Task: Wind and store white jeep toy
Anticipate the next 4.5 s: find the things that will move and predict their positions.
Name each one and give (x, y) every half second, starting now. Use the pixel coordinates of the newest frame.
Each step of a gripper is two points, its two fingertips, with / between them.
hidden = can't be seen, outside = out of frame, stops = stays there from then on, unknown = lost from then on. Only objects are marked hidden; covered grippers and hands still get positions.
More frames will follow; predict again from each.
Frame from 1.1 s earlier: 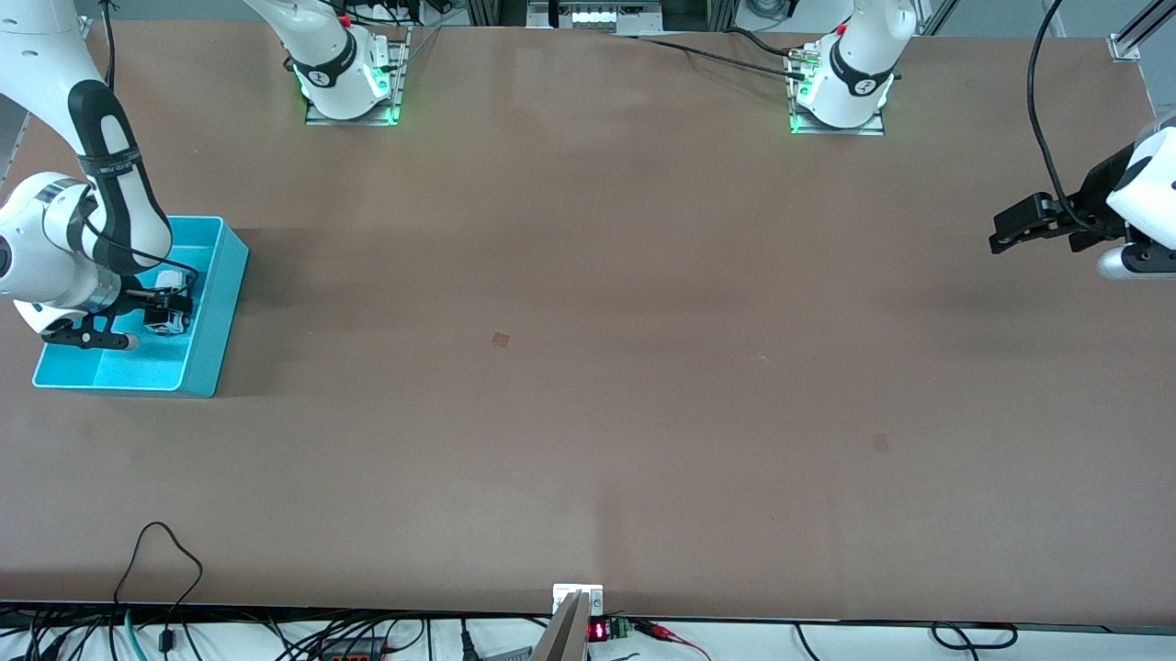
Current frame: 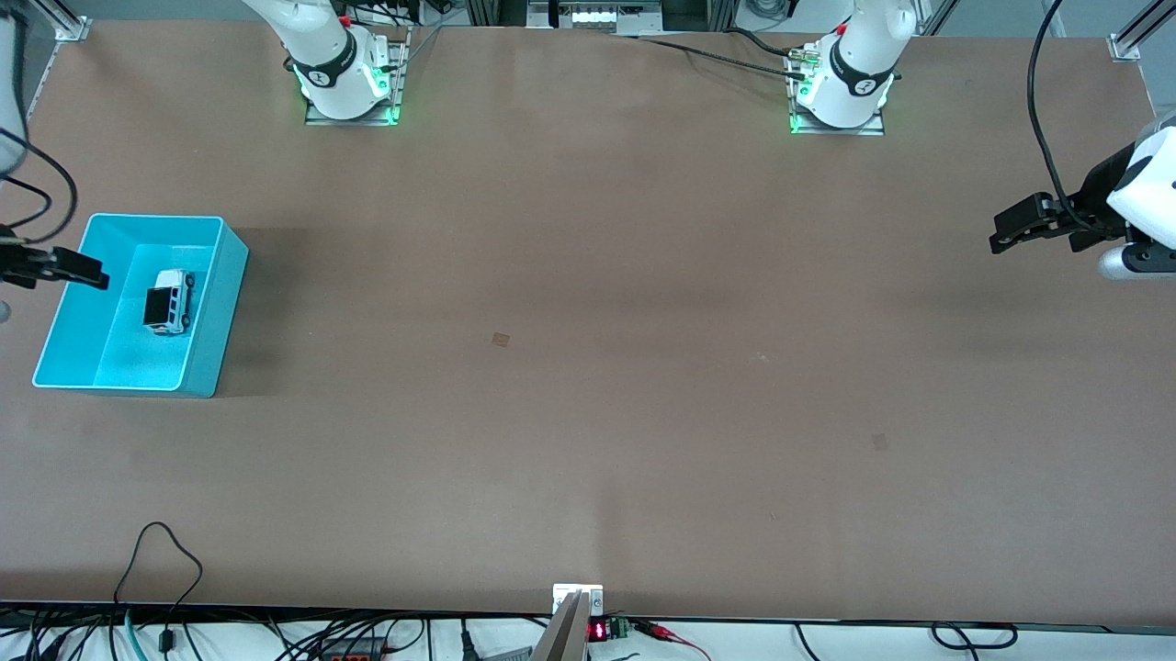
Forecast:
robot's right gripper: (37, 282)/(103, 282) (23, 257)/(96, 255) (36, 252)/(110, 247) (28, 252)/(103, 248) (36, 236)/(110, 230) (41, 236)/(115, 230) (45, 239)/(118, 233) (46, 239)/(119, 233) (47, 239)/(120, 233) (57, 237)/(129, 237)

